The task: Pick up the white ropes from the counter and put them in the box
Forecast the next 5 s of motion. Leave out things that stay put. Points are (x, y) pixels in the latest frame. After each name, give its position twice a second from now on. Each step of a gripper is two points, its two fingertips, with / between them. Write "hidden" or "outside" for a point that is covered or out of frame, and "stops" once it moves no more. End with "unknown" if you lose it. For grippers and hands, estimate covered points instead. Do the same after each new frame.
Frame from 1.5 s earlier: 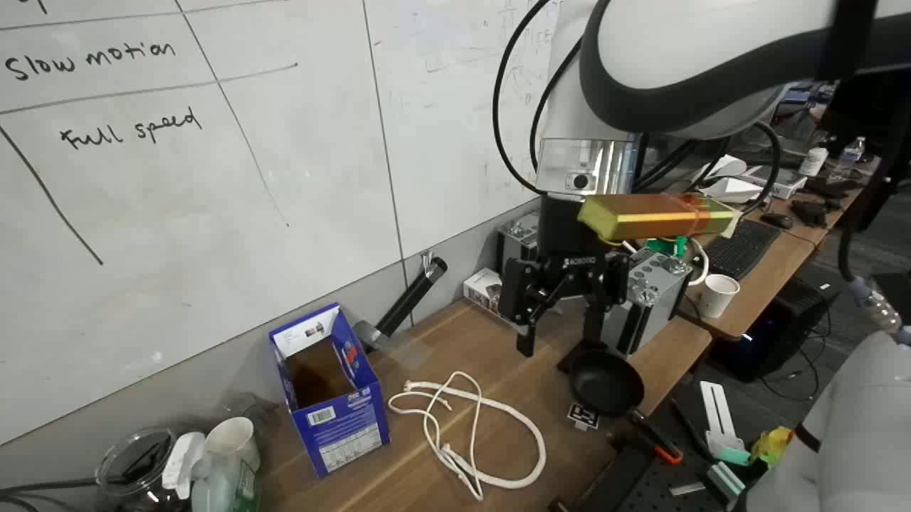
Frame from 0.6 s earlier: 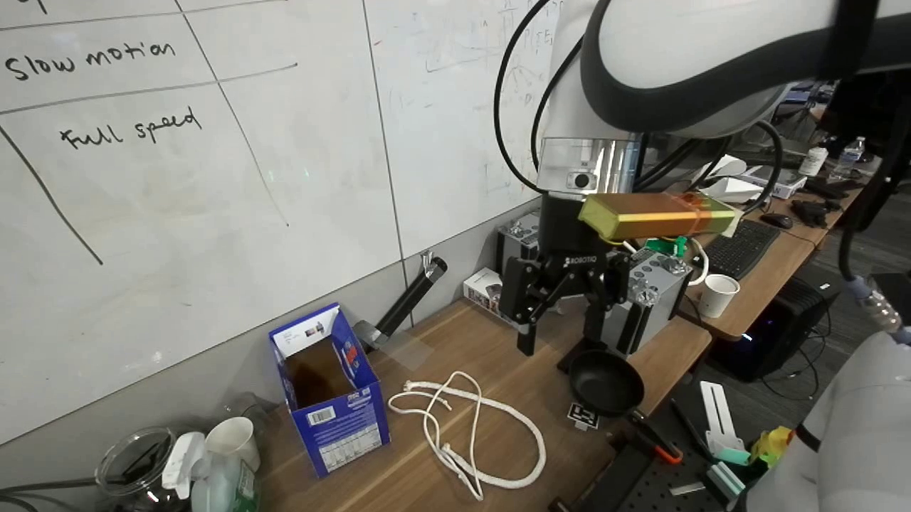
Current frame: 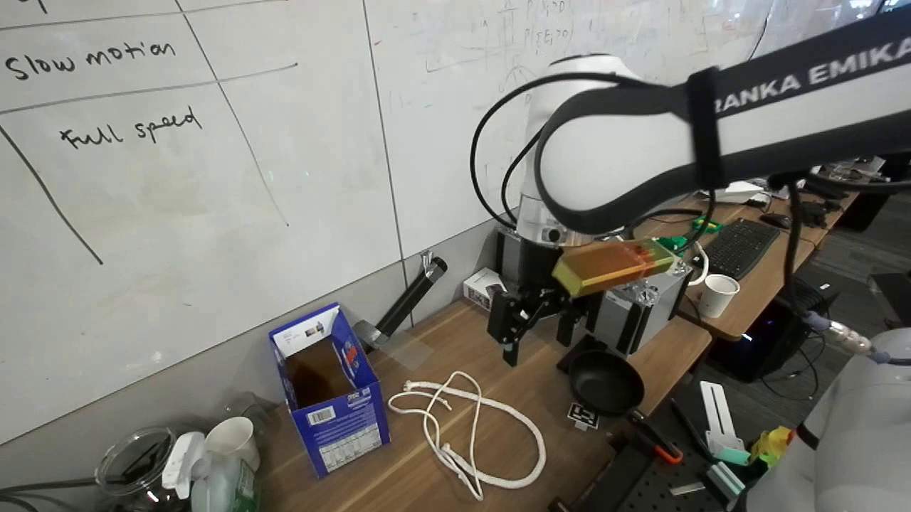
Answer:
gripper: (563, 340)/(514, 359) (532, 354)/(494, 376) (518, 372)/(486, 397) (501, 387)/(472, 412) (486, 403)/(458, 428) (467, 416)/(438, 441) (453, 424)/(425, 450) (447, 427)/(419, 452) (443, 423)/(416, 449) stops

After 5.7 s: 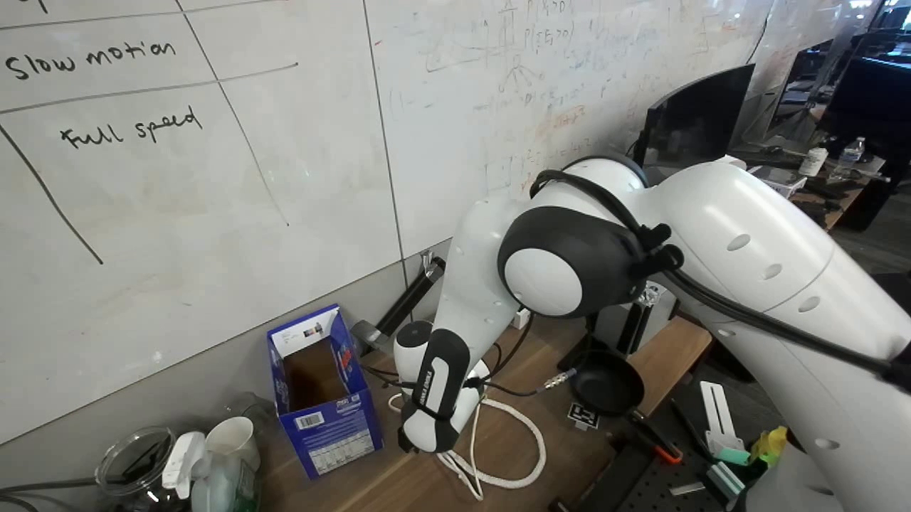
thin white rope: (438, 432) (438, 432) (438, 434) (438, 435) (438, 434) (434, 431) (406, 423) (368, 414) (358, 400) (359, 387) (362, 391)
gripper: (442, 420)/(417, 448) (440, 421)/(417, 446) (435, 424)/(426, 434) (434, 425)/(432, 426) (422, 424)/(420, 426) (401, 398)/(399, 400) (348, 368)/(346, 370) (286, 349)/(283, 351) (276, 304)/(273, 306) (282, 268)/(279, 269) (293, 281)/(292, 282)

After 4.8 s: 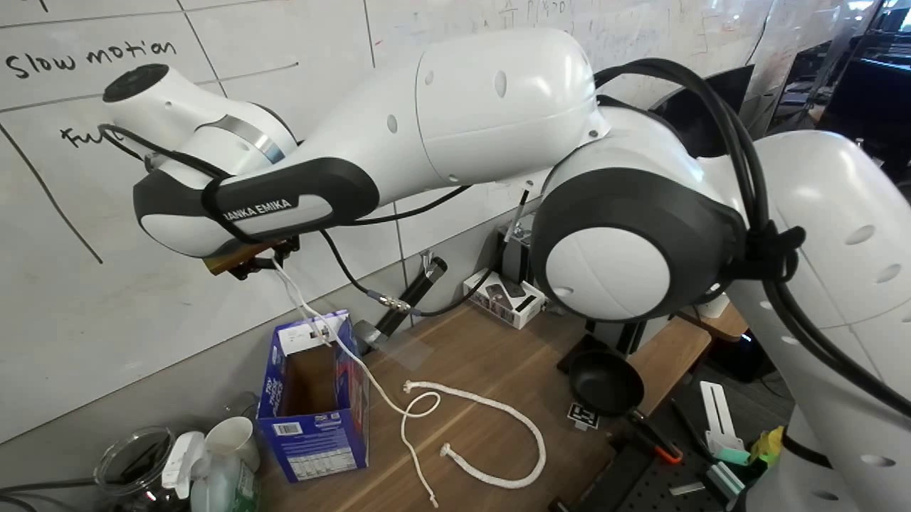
thin white rope: (359, 383) (366, 403) (369, 416) (370, 424) (371, 429) (384, 434) stops
gripper: (282, 266)/(281, 266) (300, 313)/(299, 313) (306, 347)/(305, 348) (300, 365)/(299, 365) (307, 372)/(305, 374) (320, 359)/(294, 375) (328, 321)/(287, 347) (343, 261)/(300, 288) (407, 238)/(370, 265) (482, 260)/(454, 284) (507, 314)/(483, 337)

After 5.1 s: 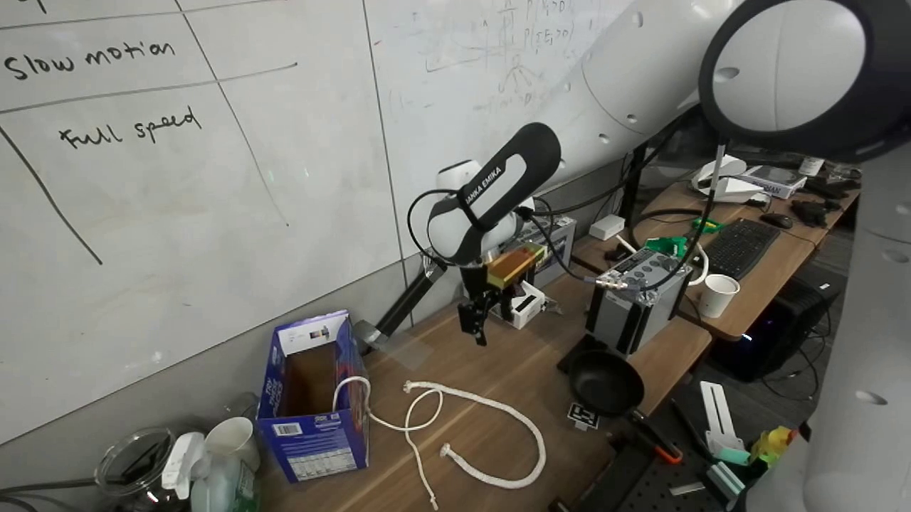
gripper: (508, 319)/(485, 342) (521, 341)/(499, 364) (534, 360)/(512, 382) (540, 378)/(518, 400) (542, 392)/(521, 415) (541, 407)/(520, 431) (535, 404)/(514, 428) (528, 404)/(507, 428) (526, 404)/(505, 428) (526, 404)/(505, 428) (521, 409)/(508, 424)

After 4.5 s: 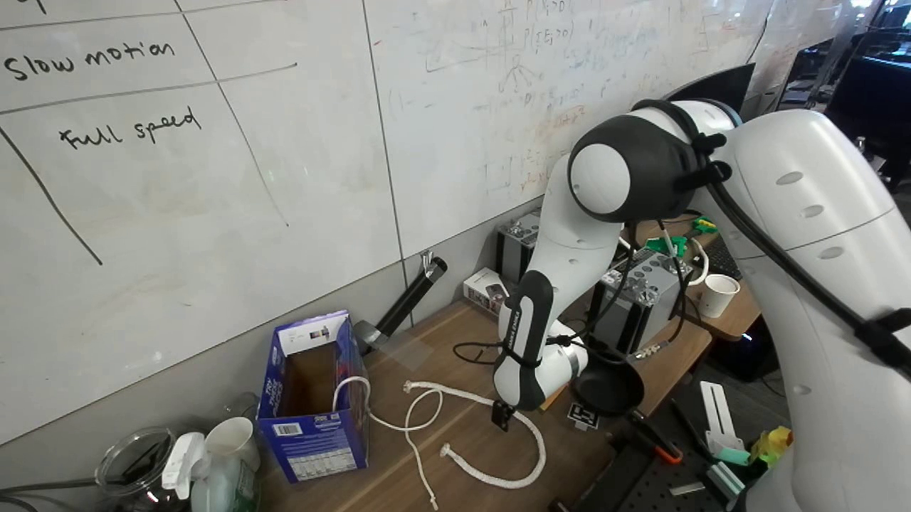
thick white rope: (478, 435) (476, 436) (474, 436) (466, 435) (430, 426) (394, 417) (360, 376) (324, 350) (311, 324) (259, 315) (292, 305)
gripper: (526, 404)/(505, 428) (521, 409)/(508, 424) (513, 416)/(510, 420) (504, 418)/(501, 422) (450, 415)/(447, 420) (385, 371)/(380, 377) (336, 307)/(329, 312) (300, 274)/(292, 280) (269, 233)/(260, 239) (240, 215)/(230, 220) (272, 221)/(263, 226)

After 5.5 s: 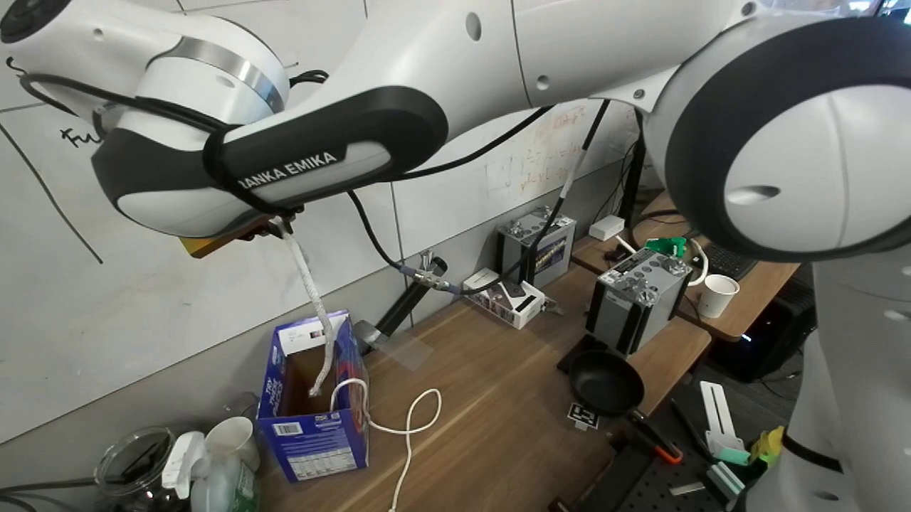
thick white rope: (307, 307) (315, 326) (320, 346) (319, 356) (312, 365) (310, 378) (315, 397) (320, 404) stops
gripper: (291, 226)/(283, 231) (307, 252)/(299, 257) (311, 290)/(303, 295) (308, 312)/(300, 318) (298, 324)/(291, 329) (306, 325)/(297, 331) (327, 308)/(293, 331) (382, 277)/(344, 309) (458, 291)/(434, 323) (497, 341)/(485, 374) (490, 387)/(495, 422)

